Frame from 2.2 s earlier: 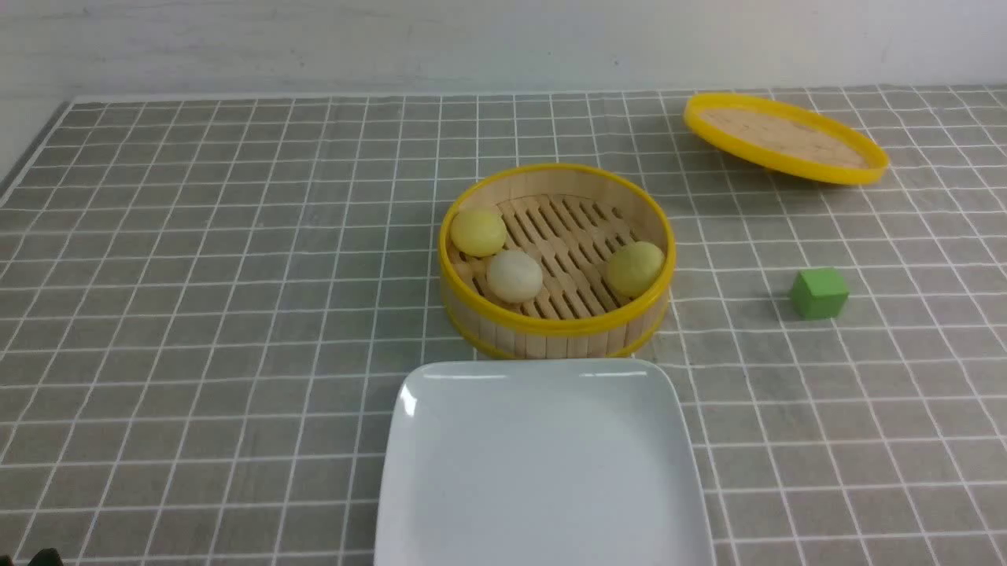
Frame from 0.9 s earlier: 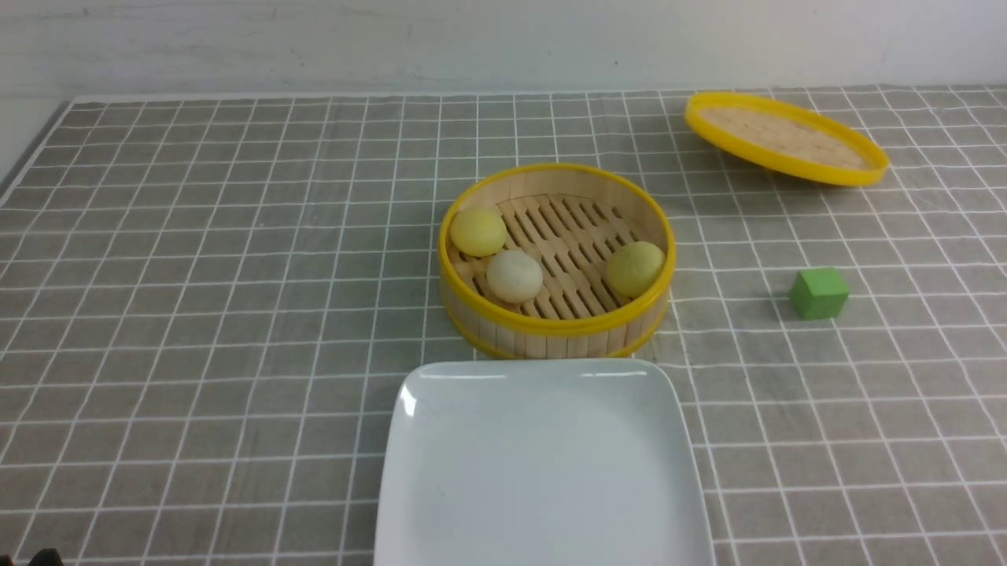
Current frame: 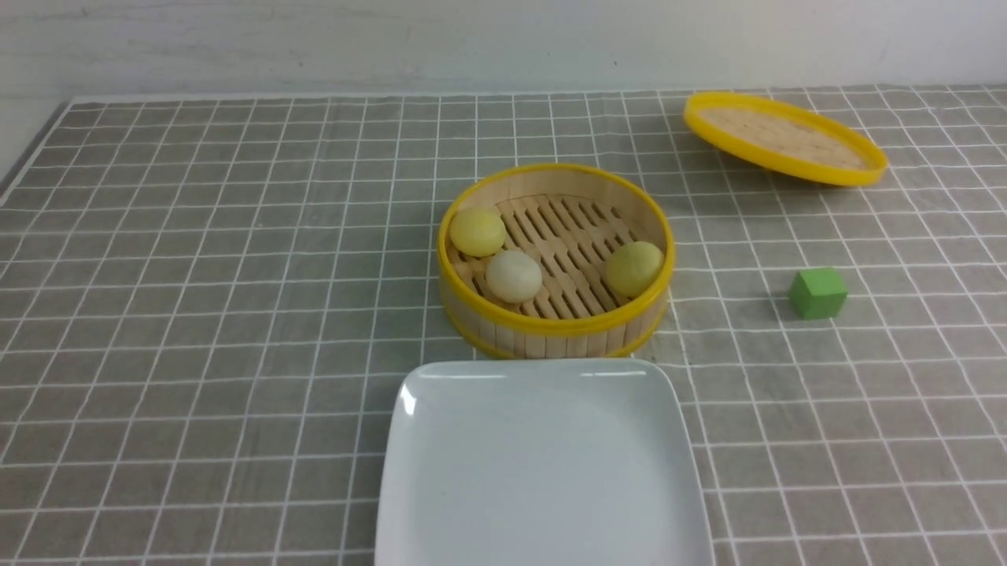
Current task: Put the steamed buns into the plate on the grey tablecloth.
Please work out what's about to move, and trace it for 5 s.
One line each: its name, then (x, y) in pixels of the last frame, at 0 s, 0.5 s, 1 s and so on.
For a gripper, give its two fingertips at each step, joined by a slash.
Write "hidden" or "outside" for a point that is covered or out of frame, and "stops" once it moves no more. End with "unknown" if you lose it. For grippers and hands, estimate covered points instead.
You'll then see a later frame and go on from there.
yellow steamed bun: (478, 231) (478, 231) (478, 231) (478, 231) (478, 224) (472, 201) (457, 272) (483, 475) (485, 425) (486, 406) (486, 406)
robot's left gripper: outside (198, 470)/(198, 470) (384, 273)/(407, 271) (448, 195)/(505, 189) (466, 234)/(509, 232) (474, 129)/(477, 129) (449, 360)/(453, 361) (478, 464)/(490, 467) (439, 281)/(508, 292) (502, 216)/(562, 223) (490, 265)/(534, 276)
robot's right gripper: outside (977, 473)/(980, 473) (862, 478)/(865, 478) (844, 491)/(849, 490) (840, 481)/(845, 480) (839, 479)/(845, 478) (842, 486)/(850, 484) stops

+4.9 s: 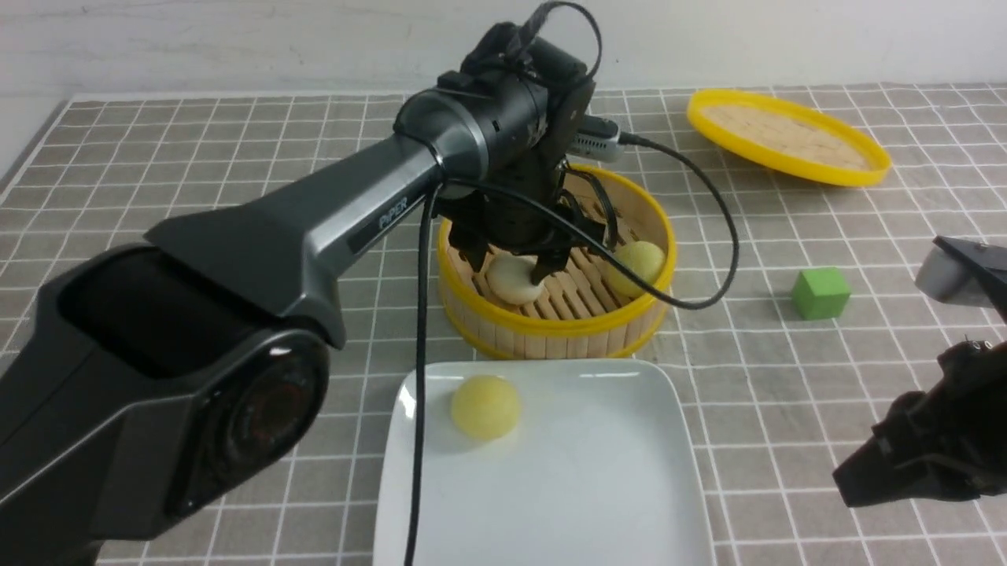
white steamed bun: (514, 275) (513, 179) (453, 503) (472, 494) (465, 495) stops
yellow steamed bun: (636, 269) (636, 269) (636, 269) (636, 269) (636, 269) (636, 269) (636, 266) (653, 276) (642, 370) (585, 483) (584, 492)
robot's left gripper: (486, 261)/(538, 273) (513, 163)/(518, 164) (451, 485)/(457, 486) (447, 473)/(494, 482) (340, 252)/(392, 270) (162, 293)/(164, 293) (171, 293)/(174, 292) stops
robot's right gripper: (840, 487)/(852, 484) (838, 488)/(850, 484) (838, 488)/(851, 484) (836, 482)/(849, 478) (813, 383)/(827, 381) (665, 253)/(673, 251) (603, 272)/(644, 250) (645, 214)/(648, 213) (648, 409)/(651, 407) (565, 467)/(593, 447) (708, 312)/(715, 305)

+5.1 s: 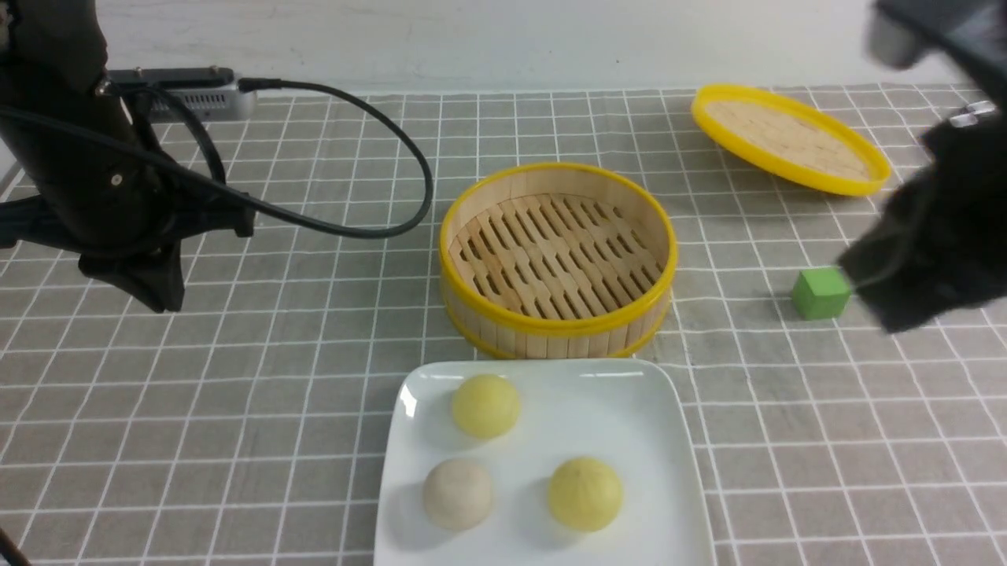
robot's left gripper: (169, 297)/(175, 296) (170, 296)/(176, 296) (166, 296)/(172, 296) (151, 292)/(157, 292) (145, 292)/(153, 292) (147, 293)/(155, 293) (78, 226)/(88, 227) outside (55, 457)/(67, 456) (37, 493)/(53, 493) outside
robot's right gripper: (850, 267)/(850, 267) outside outside outside outside outside outside stops

